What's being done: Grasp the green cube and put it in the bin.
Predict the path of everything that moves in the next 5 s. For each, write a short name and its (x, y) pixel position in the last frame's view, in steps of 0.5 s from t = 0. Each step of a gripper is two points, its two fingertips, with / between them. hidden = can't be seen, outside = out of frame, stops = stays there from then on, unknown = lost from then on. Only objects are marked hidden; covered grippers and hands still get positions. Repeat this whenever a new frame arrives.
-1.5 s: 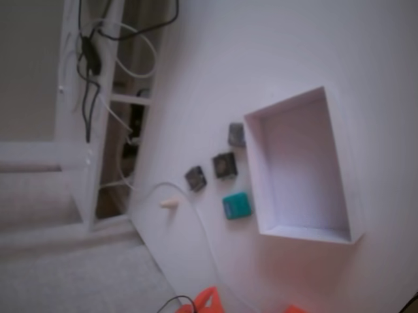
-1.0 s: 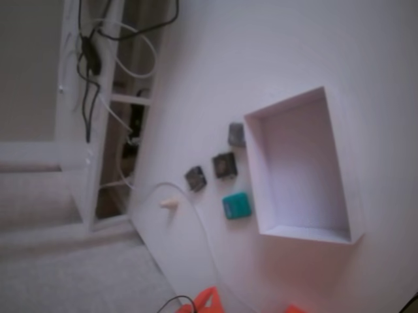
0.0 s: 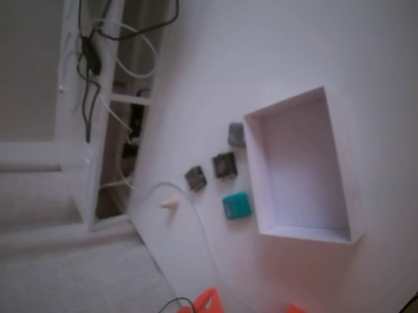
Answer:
green rounded block: (237, 205) (237, 205) (237, 205) (237, 205) (237, 205) (237, 205) (237, 205) (237, 204) (237, 204) (254, 184) (275, 159)
orange gripper: (212, 289)/(216, 288) (185, 256)/(208, 271) (157, 222)/(201, 254) (206, 187)/(239, 236) (222, 175)/(251, 224) (217, 188)/(244, 233) (225, 184)/(250, 230) (231, 186)/(246, 219) (232, 189)/(242, 217) (237, 168)/(253, 199) (243, 142)/(268, 177)

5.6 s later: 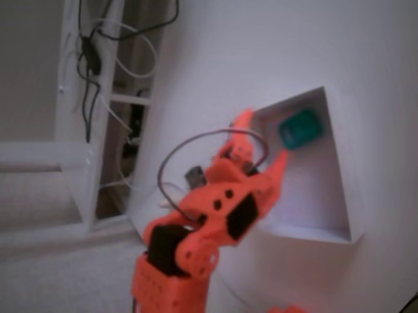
green rounded block: (300, 129) (302, 140) stops
orange gripper: (251, 110)/(286, 150) (169, 151)/(214, 173) (119, 242)/(164, 236) (142, 277)/(180, 270) (182, 274)/(206, 275) (192, 269)/(213, 273) stops

